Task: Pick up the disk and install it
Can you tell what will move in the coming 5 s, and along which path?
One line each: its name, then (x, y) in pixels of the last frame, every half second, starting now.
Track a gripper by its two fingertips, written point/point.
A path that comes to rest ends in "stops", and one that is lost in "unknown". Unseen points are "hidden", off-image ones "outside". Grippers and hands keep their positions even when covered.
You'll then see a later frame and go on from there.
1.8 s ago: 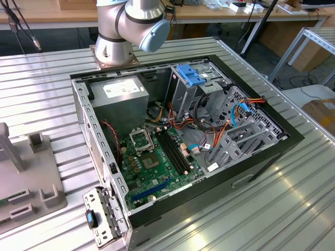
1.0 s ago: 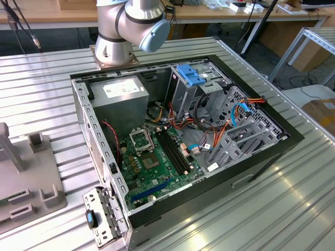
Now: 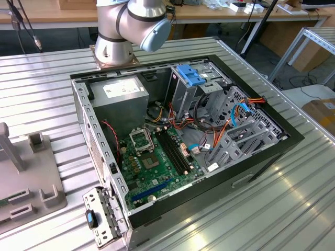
hard disk in blue caddy: hidden hidden (7, 43) (10, 37) (13, 34) (18, 31) (27, 29) (40, 27) (50, 27) (60, 27) (62, 27)

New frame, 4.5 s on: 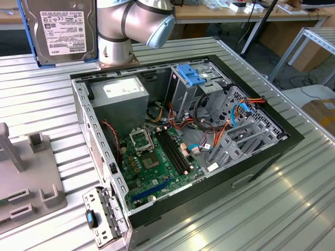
hard disk in blue caddy: (60, 27) (62, 27) (62, 27) (64, 27) (68, 26) (73, 26) (77, 26) (82, 25) (86, 25) (91, 25) (95, 25)

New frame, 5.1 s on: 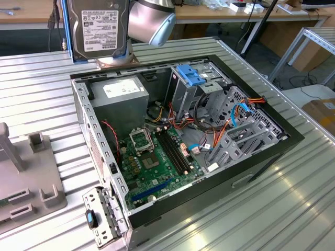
hard disk in blue caddy: (96, 25) (104, 24) (112, 24) (121, 24) (129, 24) (136, 23) (136, 23) (138, 25) (141, 27) (143, 28) (144, 29)

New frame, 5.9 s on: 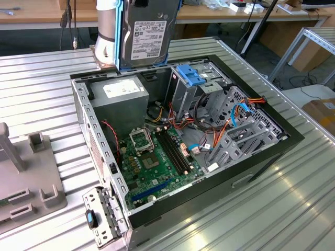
hard disk in blue caddy: (147, 31) (150, 33) (152, 35) (155, 37) (158, 36) (161, 37) (164, 39) (169, 43) (170, 44) stops
black two-finger gripper: (141, 6)/(138, 1) (144, 8)/(140, 3) (146, 10)/(143, 5) (149, 13)/(146, 7) (154, 13)/(150, 7) (158, 13)/(154, 8) (161, 16)/(157, 11) (166, 22)/(162, 16) (167, 23)/(163, 17) stops

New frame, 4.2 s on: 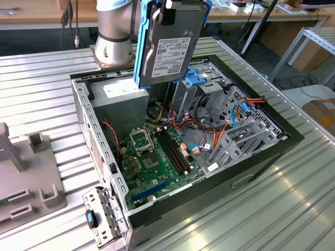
hard disk in blue caddy: (170, 44) (171, 45) (173, 47) (178, 54) (183, 61) (188, 68) (193, 75) (198, 80) (202, 84) (206, 88) (211, 92)
black two-finger gripper: (167, 23)/(163, 17) (169, 24)/(164, 18) (171, 27)/(167, 21) (176, 35)/(172, 29) (182, 42)/(177, 36) (188, 50)/(183, 44) (194, 58)/(188, 52) (199, 63)/(194, 57) (205, 68)/(199, 61) (211, 73)/(205, 66) (216, 78)/(210, 70)

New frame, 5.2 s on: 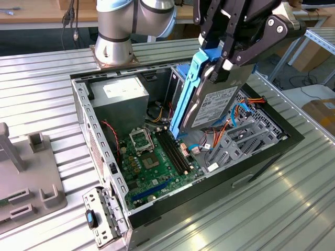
hard disk in blue caddy: (213, 94) (220, 92) (227, 90) (230, 89) (233, 88) (237, 87) (239, 86) (242, 85) (245, 84) (248, 84) (251, 83)
black two-finger gripper: (219, 79)/(213, 72) (227, 78)/(221, 70) (235, 76)/(229, 69) (238, 75)/(232, 68) (242, 74)/(236, 67) (246, 74)/(240, 66) (249, 73)/(243, 66) (252, 72)/(246, 65) (255, 71)/(249, 64) (259, 71)/(252, 64) (262, 70)/(256, 63)

